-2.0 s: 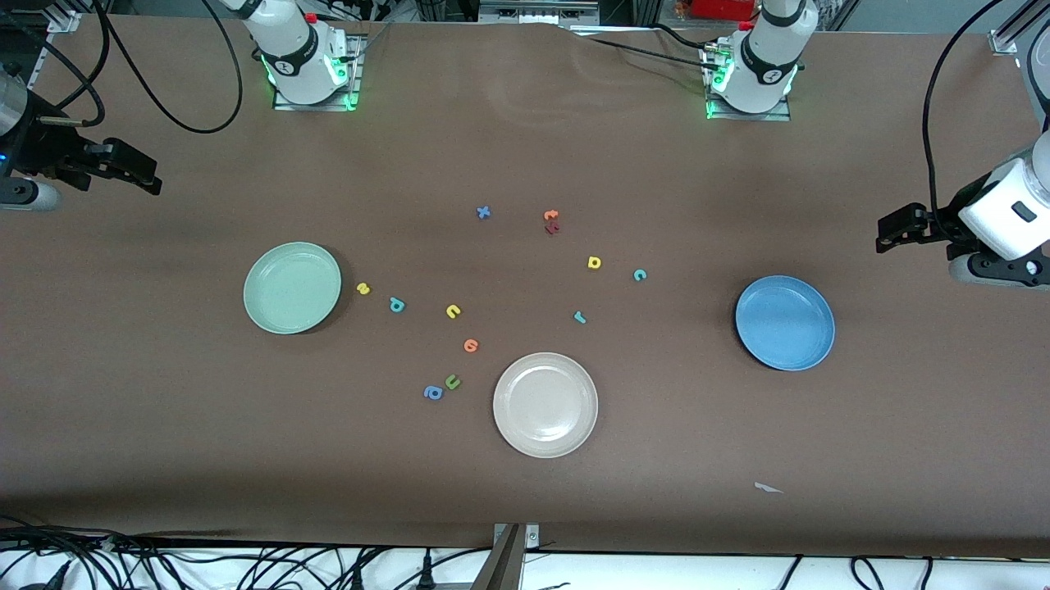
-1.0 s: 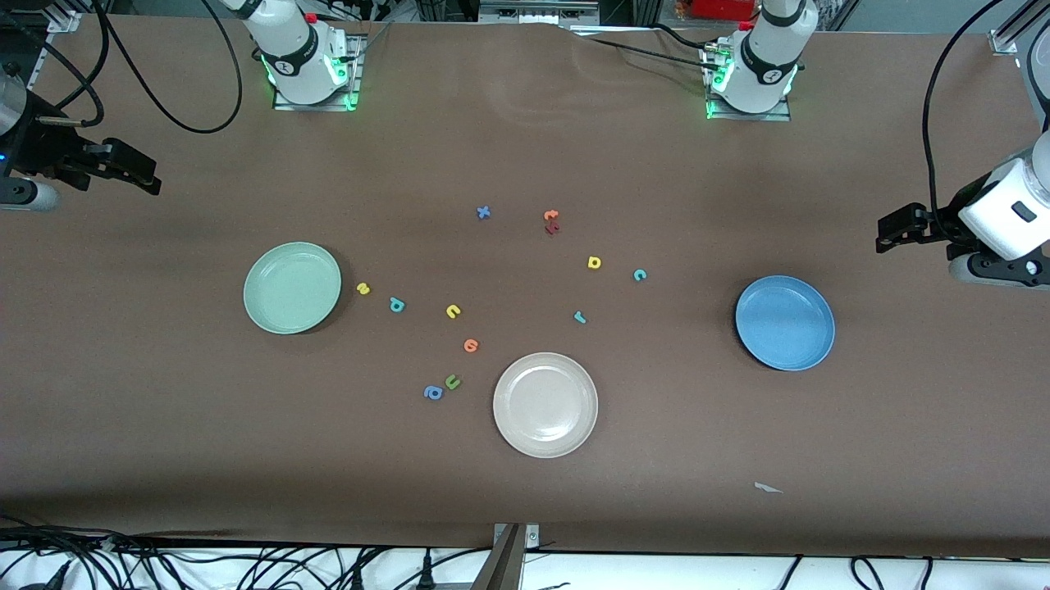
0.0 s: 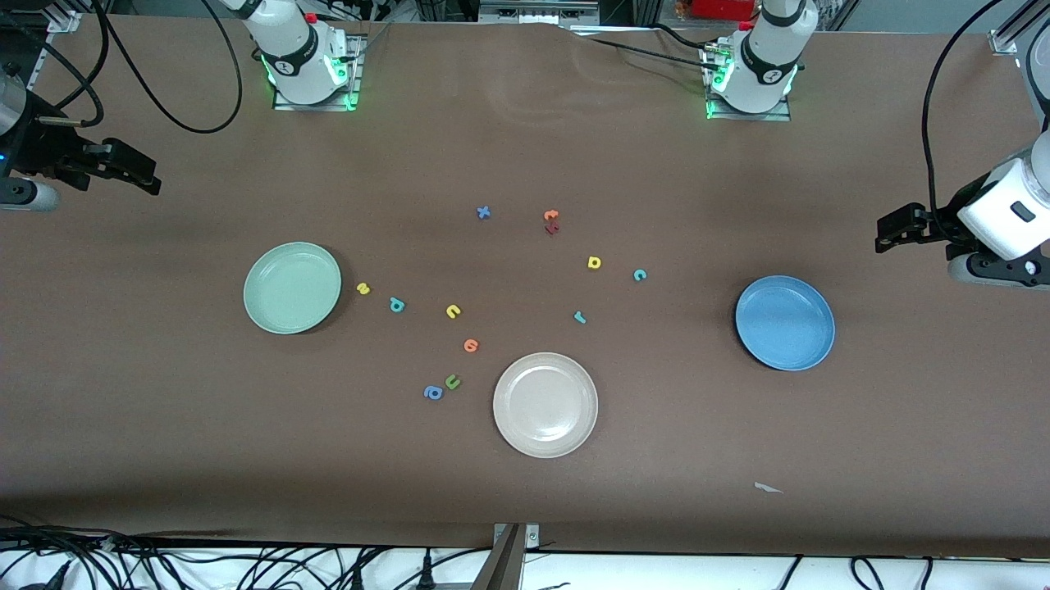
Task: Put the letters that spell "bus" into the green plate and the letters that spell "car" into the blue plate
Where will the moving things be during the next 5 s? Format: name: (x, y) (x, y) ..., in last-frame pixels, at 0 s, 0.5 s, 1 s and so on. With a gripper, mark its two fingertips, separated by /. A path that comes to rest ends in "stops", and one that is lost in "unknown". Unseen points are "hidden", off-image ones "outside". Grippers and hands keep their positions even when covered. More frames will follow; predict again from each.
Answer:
robot's left gripper: (879, 246)/(944, 253) (878, 246)/(944, 253) (877, 245)/(942, 252) (876, 243)/(942, 251) (877, 243)/(942, 250) (879, 243)/(944, 250) (879, 243)/(944, 250) (879, 243)/(944, 250) (874, 243)/(939, 250) (814, 259)/(873, 264) (689, 293)/(742, 290)
robot's right gripper: (91, 185)/(155, 189) (91, 185)/(155, 189) (91, 185)/(155, 189) (91, 185)/(155, 189) (91, 185)/(155, 189) (91, 185)/(155, 189) (91, 185)/(155, 189) (96, 181)/(160, 184) (167, 195)/(228, 192) (289, 246)/(342, 233) (370, 291)/(413, 274)

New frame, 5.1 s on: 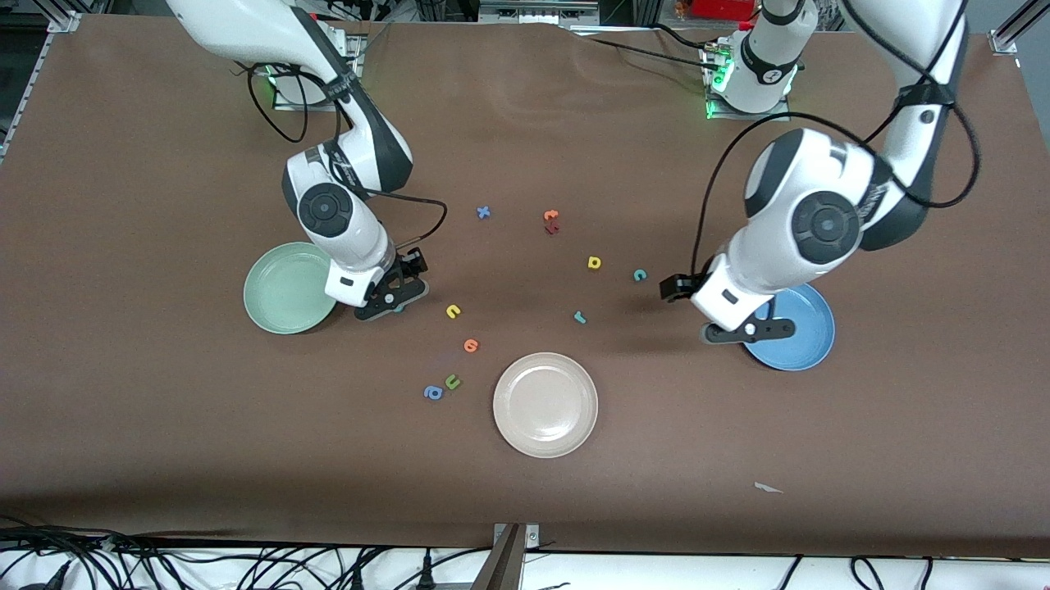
teal letter b: (397, 305) hidden hidden hidden hidden hidden hidden hidden (305, 284) stops
robot's left gripper: (671, 295)/(722, 292) (633, 302)/(681, 298) (621, 306)/(667, 302) (584, 299)/(627, 296) (572, 279)/(614, 278) (577, 264)/(618, 264) (580, 264)/(612, 262) (581, 264)/(605, 263) (582, 265)/(598, 265) (583, 266)/(596, 265) (612, 287)/(625, 286)
robot's right gripper: (381, 294)/(415, 279) (389, 305)/(413, 290) (389, 312)/(411, 297) (393, 312)/(405, 304) (362, 315)/(374, 307) (298, 297)/(311, 290) (284, 300)/(321, 280) (337, 301)/(369, 276) (350, 295)/(368, 281) stops

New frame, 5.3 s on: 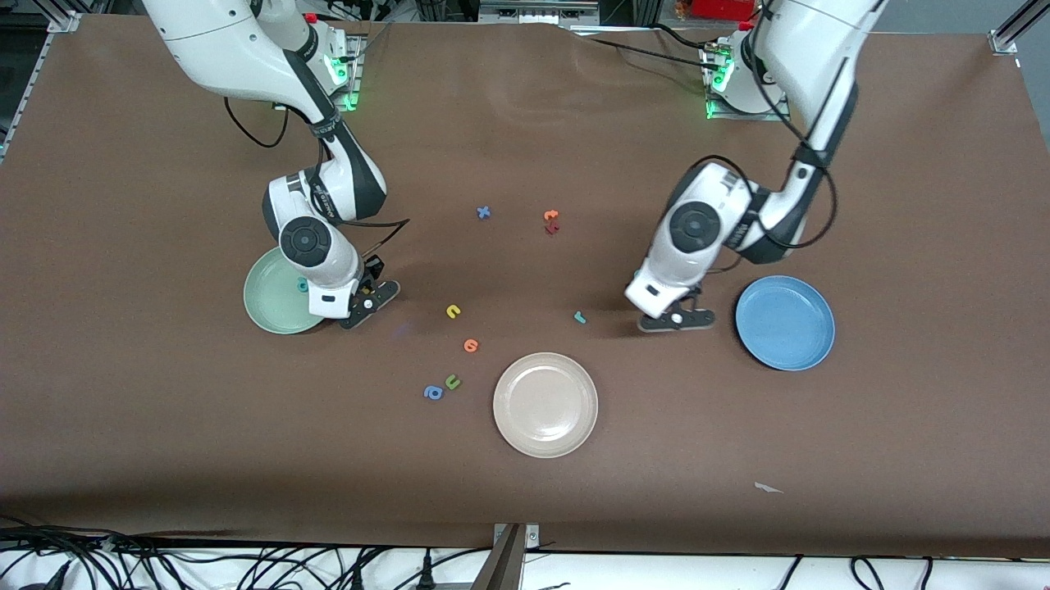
robot's left gripper: (650, 304)/(664, 304) (726, 327)/(741, 327) (759, 328)/(782, 329) (672, 309)/(715, 306) (624, 286)/(664, 279) (624, 282)/(654, 275) (628, 282)/(649, 277) (630, 282)/(645, 278) (631, 281)/(643, 278) (662, 298)/(674, 296) (748, 330)/(763, 330)
robot's right gripper: (358, 294)/(366, 287) (352, 298)/(361, 291) (286, 292)/(295, 287) (276, 292)/(289, 285) (281, 303)/(318, 280) (373, 301)/(407, 280) (445, 309)/(466, 294) (443, 318)/(463, 303) (447, 319)/(466, 305) (449, 318)/(459, 311) (433, 314)/(443, 308)

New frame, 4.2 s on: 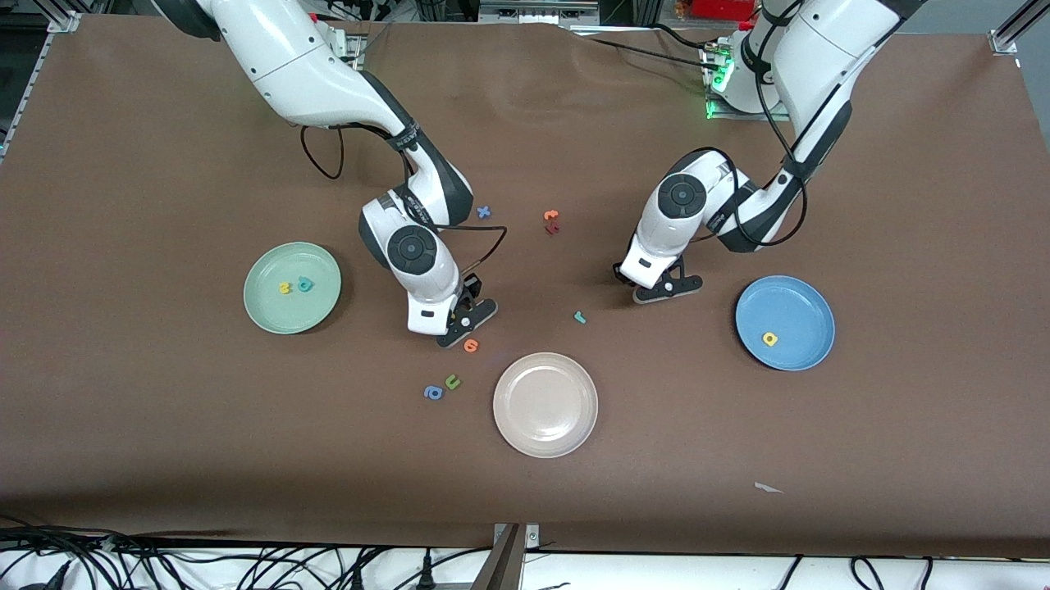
teal letter r: (579, 316) (579, 316) (579, 316) (579, 316) (579, 316) hidden hidden hidden hidden hidden (666, 375)
robot's left gripper: (632, 282)/(644, 279) (694, 313)/(707, 311) (770, 328)/(785, 329) (732, 317)/(774, 322) (613, 293)/(658, 290) (563, 297)/(603, 289) (562, 310)/(595, 302) (569, 310)/(587, 306) (572, 310)/(585, 307) stops
robot's right gripper: (447, 319)/(465, 306) (449, 317)/(458, 310) (407, 311)/(417, 305) (315, 303)/(325, 296) (293, 300)/(303, 293) (278, 308)/(307, 288) (263, 297)/(306, 273) (221, 259)/(276, 240) (226, 243)/(283, 238) (135, 202)/(196, 208) (97, 178)/(160, 186)

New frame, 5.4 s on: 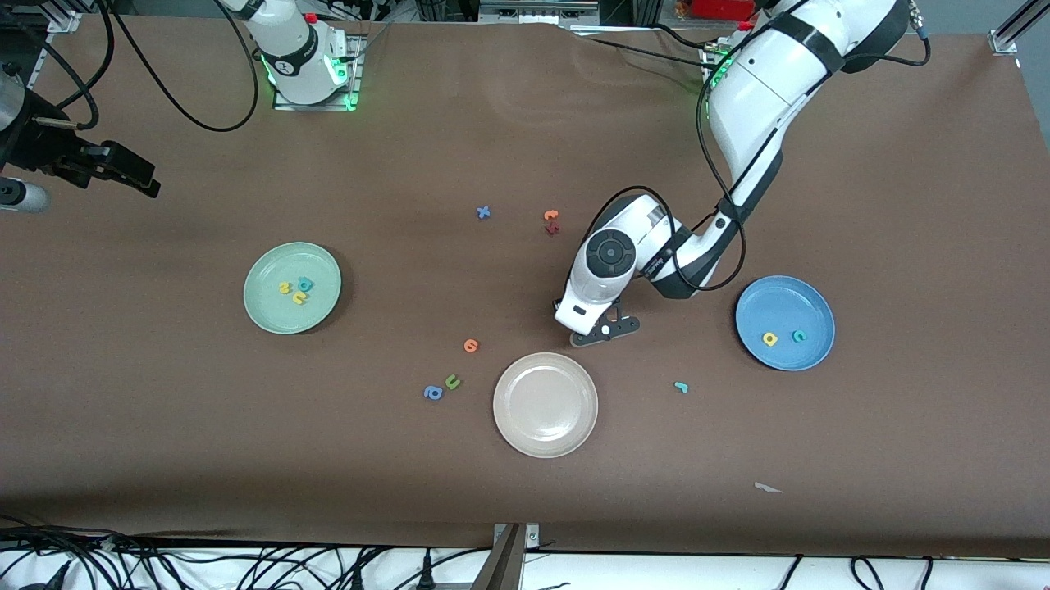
robot's left gripper: (577, 310)/(582, 309) (626, 337)/(649, 331) (670, 355)/(694, 350) (664, 382)/(698, 373) (664, 387)/(686, 381) (668, 388)/(687, 383) (674, 388)/(686, 384) (676, 387)/(684, 385) (678, 389)/(686, 387) (727, 371)/(736, 370) (787, 331)/(796, 331)

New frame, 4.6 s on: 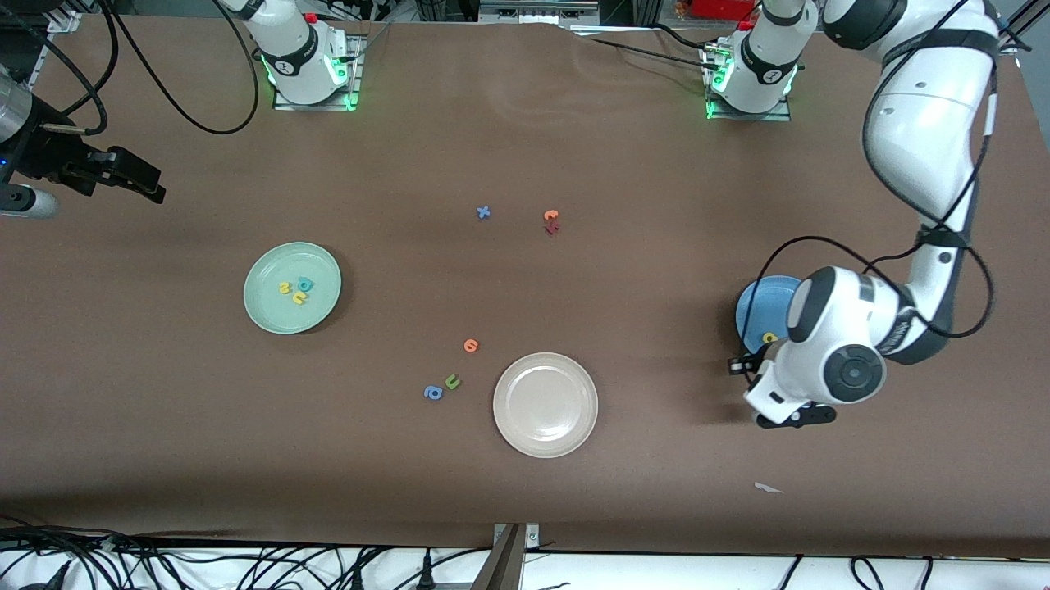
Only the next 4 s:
robot's left gripper: (745, 360)/(754, 359) (789, 327)/(803, 328) (783, 335)/(830, 337) (832, 325)/(888, 324) (862, 304)/(919, 303) (906, 266)/(968, 272) (903, 232)/(972, 239) (903, 232)/(971, 239) unknown

